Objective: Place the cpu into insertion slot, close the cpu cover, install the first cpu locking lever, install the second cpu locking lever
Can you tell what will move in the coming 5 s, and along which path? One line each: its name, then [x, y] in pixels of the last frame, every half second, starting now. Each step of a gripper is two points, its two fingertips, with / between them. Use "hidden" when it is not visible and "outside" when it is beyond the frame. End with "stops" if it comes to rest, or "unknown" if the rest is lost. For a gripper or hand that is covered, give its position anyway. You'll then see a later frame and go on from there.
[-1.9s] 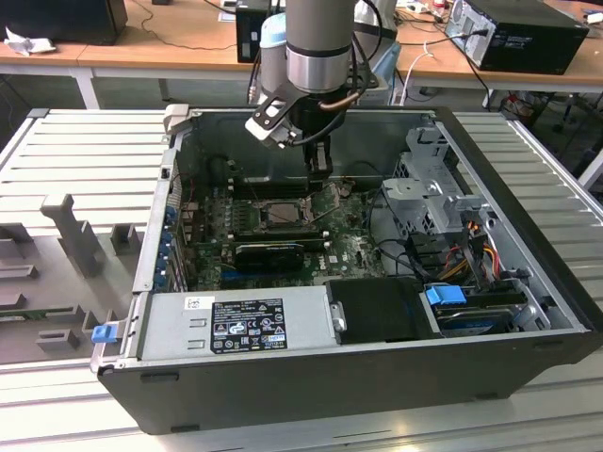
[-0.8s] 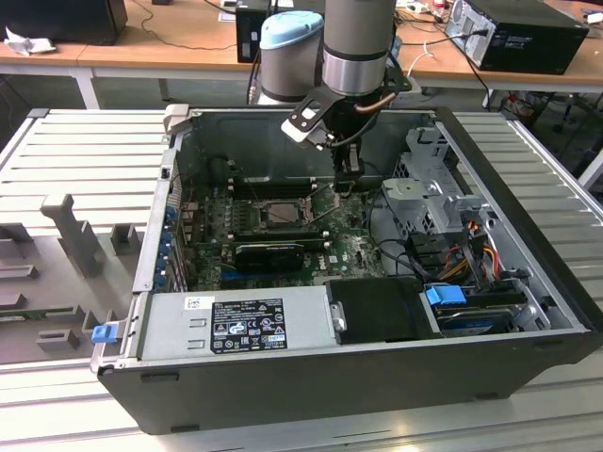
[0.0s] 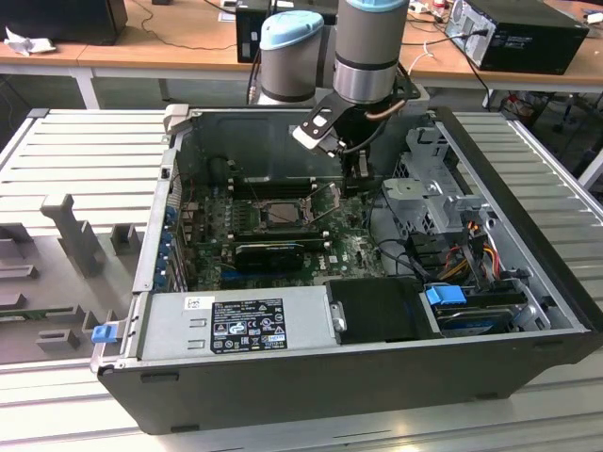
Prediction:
metal CPU socket cover: [322, 202] [321, 202] [320, 200] [319, 200] [317, 199] [315, 198] [313, 197] [311, 196] [310, 196] [307, 196] [299, 200]
gripper: [349, 198]/[349, 198] [345, 199]/[345, 198] [341, 199]/[341, 198] [339, 199]/[339, 198] [339, 199]/[338, 198] [336, 199]/[336, 198] [332, 199]/[332, 198] [330, 199]/[330, 199] [328, 199]/[328, 199] [327, 199]/[327, 199] [313, 199]/[312, 199]

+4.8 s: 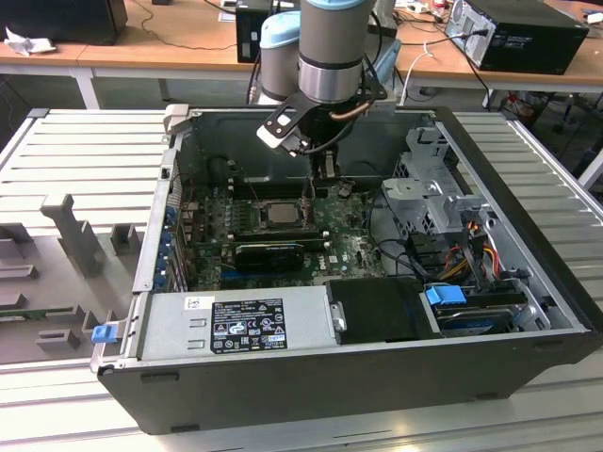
metal CPU socket cover: [304, 196] [292, 206] [285, 213] stops
gripper: [317, 199]/[317, 199] [308, 201]/[308, 200] [301, 208]/[300, 207] [290, 209]/[290, 208] [286, 209]/[286, 209] [285, 209]/[285, 209] [285, 209]/[285, 208] [285, 207]/[285, 207] [285, 205]/[285, 204] [285, 201]/[285, 201] [286, 197]/[286, 197]

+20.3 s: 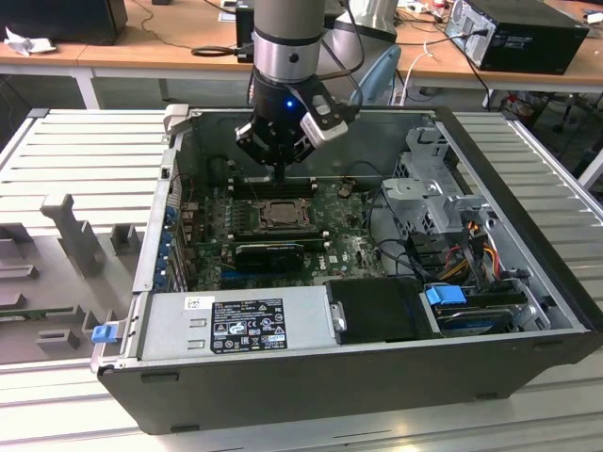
gripper: [278, 185]/[277, 185] [277, 185]/[277, 185] [271, 185]/[270, 185] [263, 185]/[263, 185] [260, 185]/[259, 185] [256, 185]/[256, 185] [251, 186]/[250, 186] [247, 186]/[246, 186] [241, 187]/[241, 187] [234, 187]/[234, 187] [234, 186]/[234, 186]

